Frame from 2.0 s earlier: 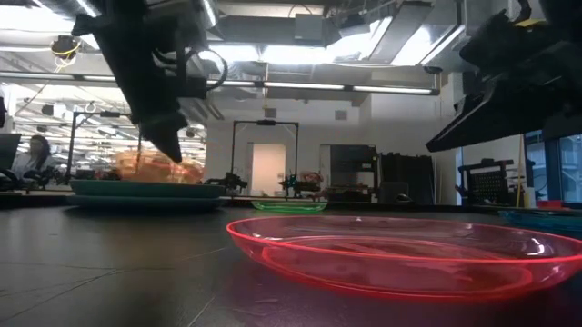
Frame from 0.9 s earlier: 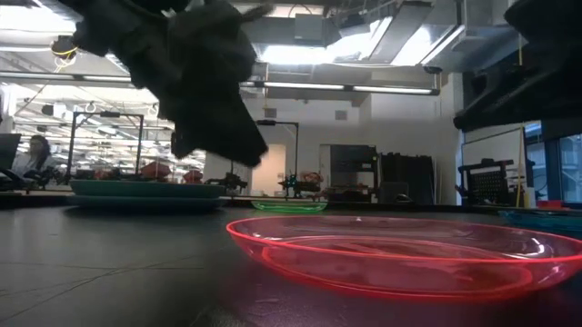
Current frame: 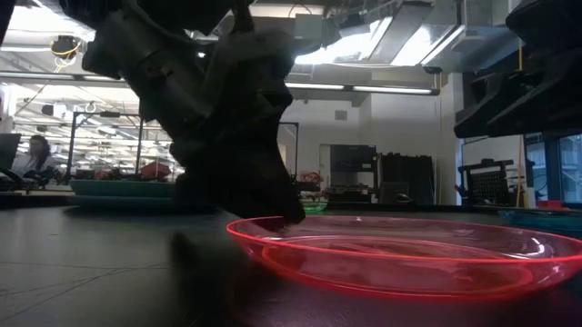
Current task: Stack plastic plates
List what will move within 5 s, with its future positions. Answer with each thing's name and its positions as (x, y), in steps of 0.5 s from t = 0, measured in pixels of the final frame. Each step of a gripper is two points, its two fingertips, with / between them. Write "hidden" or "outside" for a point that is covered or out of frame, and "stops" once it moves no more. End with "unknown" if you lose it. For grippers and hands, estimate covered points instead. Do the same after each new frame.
translucent pink plate: (406, 256) (406, 256) (387, 249) (283, 162) (212, 131) (171, 144) (156, 164) hidden hidden hidden hidden
left gripper: (279, 233)/(301, 221) (290, 235)/(308, 228) (299, 230)/(308, 224) (251, 131)/(256, 126) (195, 103)/(199, 99) (158, 119)/(162, 116) (143, 145)/(148, 143) (207, 129)/(213, 125) (264, 154)/(268, 150) (287, 184)/(291, 180) (286, 205)/(289, 200)
right gripper: (489, 128)/(456, 134) (484, 138)/(454, 138) (483, 141)/(454, 139) (481, 146)/(454, 142) (482, 148)/(454, 145) (480, 150)/(454, 145) (478, 150)/(452, 145) (466, 148)/(445, 139) stops

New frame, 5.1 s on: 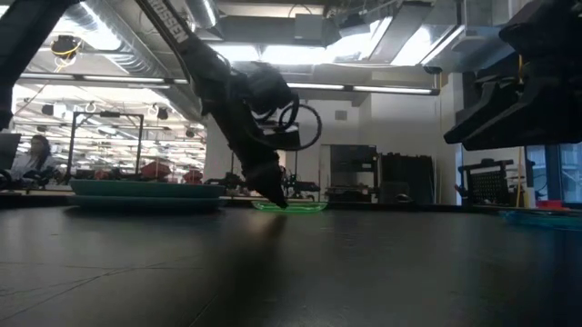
translucent green plate: (289, 207) (289, 207) (295, 194) (249, 153) (179, 168) hidden hidden hidden hidden hidden hidden
translucent blue plate: (547, 220) (547, 220) (547, 220) (547, 220) (547, 220) (547, 220) (547, 220) (547, 220) (542, 220) (533, 219) (524, 219)
left gripper: (284, 209)/(286, 203) (283, 213)/(286, 209) (299, 190)/(302, 186) (257, 142)/(261, 138) (184, 162)/(187, 158) (172, 180)/(176, 175) (218, 130)/(222, 123) (260, 116)/(264, 104) (273, 128)/(277, 116) (274, 132)/(277, 121) (275, 136)/(278, 127)
right gripper: (464, 147)/(445, 140) (465, 149)/(446, 142) (465, 150)/(446, 143) (465, 150)/(446, 143) (464, 152)/(447, 145) (460, 146)/(451, 141) (494, 146)/(479, 144) (539, 171)/(525, 167) (555, 191)/(542, 186) (550, 208)/(539, 202) (545, 224)/(536, 217)

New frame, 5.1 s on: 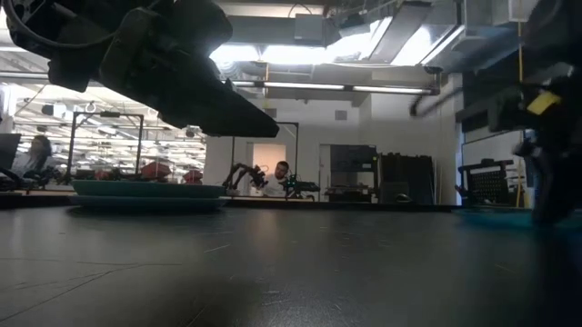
translucent blue plate: (522, 219) (470, 220) (418, 221) (397, 222) (398, 222) (395, 220) (349, 202) (273, 160) (199, 149) (161, 176) hidden
left gripper: (275, 137)/(278, 128) (283, 133)/(284, 120) (292, 130)/(290, 112) (342, 177)/(344, 162) (378, 231)/(386, 216) (385, 234)/(392, 225) (357, 206)/(362, 200) (278, 145)/(282, 139) (207, 134)/(211, 130) (171, 171)/(176, 166) (191, 156)/(195, 152)
right gripper: (544, 227)/(536, 220) (498, 212)/(483, 205) (451, 196)/(430, 190) (405, 137)/(391, 131) (389, 69)/(383, 61) (393, 48)/(388, 39) (402, 41)/(397, 33) (407, 49)/(403, 41) (402, 63)/(397, 56) (397, 78)/(392, 70) (395, 77)/(390, 70)

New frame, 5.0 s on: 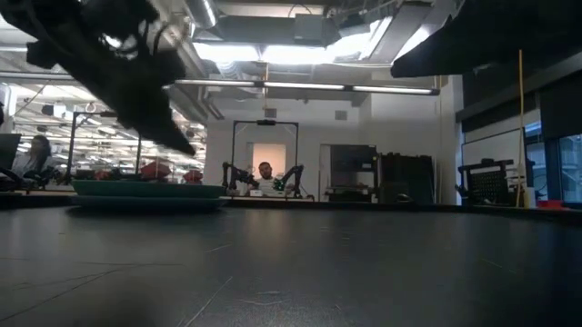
translucent orange plate: hidden hidden hidden hidden hidden hidden hidden (509, 226) (399, 209) (367, 218) (366, 222)
left gripper: (191, 156)/(195, 152) (229, 96)/(220, 76) (227, 84)/(211, 57) (223, 82)/(204, 52) (226, 84)/(210, 57) (228, 85)/(214, 61) (228, 86)/(215, 62) (229, 86)/(216, 63) (229, 86)/(216, 63) (236, 81)/(223, 55) (315, 161)/(322, 145)
right gripper: (395, 77)/(390, 70) (437, 73)/(422, 66) outside outside outside outside outside (580, 236)/(577, 227) (433, 217)/(425, 209) (410, 180)/(383, 183) (505, 137)/(490, 132)

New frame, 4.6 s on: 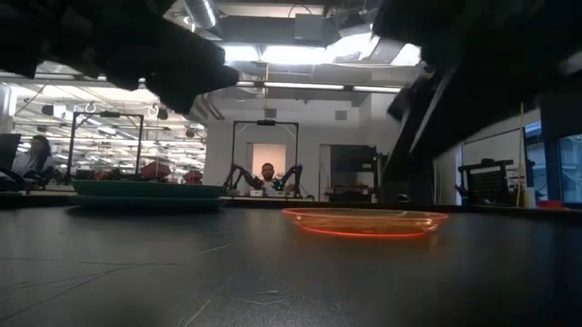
translucent orange plate: (366, 222) (366, 222) (366, 222) (364, 218) (270, 162) (185, 128) (145, 170) hidden hidden hidden hidden
left gripper: (237, 80)/(225, 54) (335, 181)/(346, 168) (386, 243)/(396, 231) (374, 225)/(380, 218) (277, 155)/(282, 149) (191, 112)/(196, 107) (161, 163)/(166, 159) (179, 153)/(183, 148) (200, 121)/(205, 114) (199, 120)/(202, 113) (184, 105)/(186, 98)
right gripper: (413, 173)/(382, 178) (527, 128)/(517, 121) outside outside outside (529, 144)/(524, 138) (519, 175)/(513, 167) (475, 201)/(468, 194) (394, 173)/(388, 168) (373, 169)/(368, 165) (403, 135)/(398, 129)

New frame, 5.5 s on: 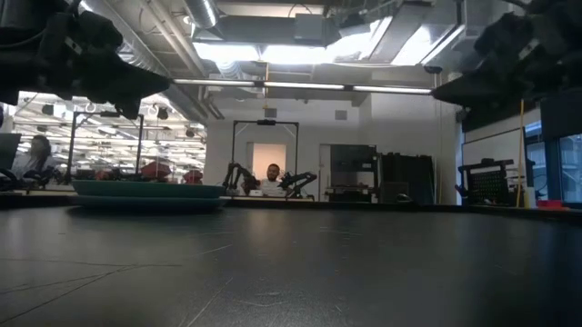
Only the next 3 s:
left gripper: (167, 88)/(170, 81) (158, 88)/(160, 82) (152, 87)/(153, 80) stops
right gripper: (435, 99)/(431, 92) (457, 92)/(455, 85) stops

